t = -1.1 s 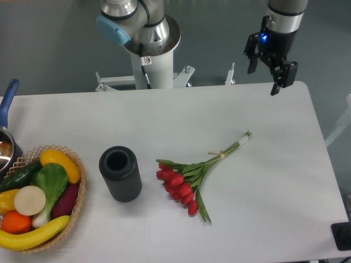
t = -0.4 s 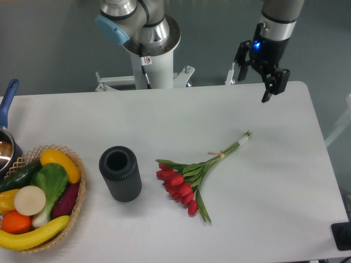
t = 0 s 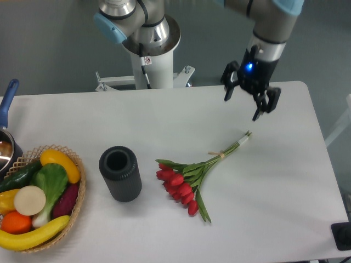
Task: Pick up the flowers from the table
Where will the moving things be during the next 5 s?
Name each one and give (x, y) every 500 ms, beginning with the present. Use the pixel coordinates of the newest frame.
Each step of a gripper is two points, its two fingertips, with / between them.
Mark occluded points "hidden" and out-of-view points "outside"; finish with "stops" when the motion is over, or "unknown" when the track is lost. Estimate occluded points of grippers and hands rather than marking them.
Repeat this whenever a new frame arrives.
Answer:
bunch of red tulips: (197, 173) (197, 173) (197, 173) (197, 173) (197, 173) (197, 173) (198, 173) (199, 172) (203, 172) (211, 167) (212, 156)
gripper: (253, 118)/(227, 100) (235, 153)/(213, 132) (223, 166)/(202, 146) (215, 175)/(194, 156) (211, 179)/(190, 160) (210, 180)/(190, 161) (206, 177)/(193, 165) (205, 176)/(196, 167) (208, 176)/(199, 168) (222, 172)/(211, 165) (222, 162)/(209, 155)

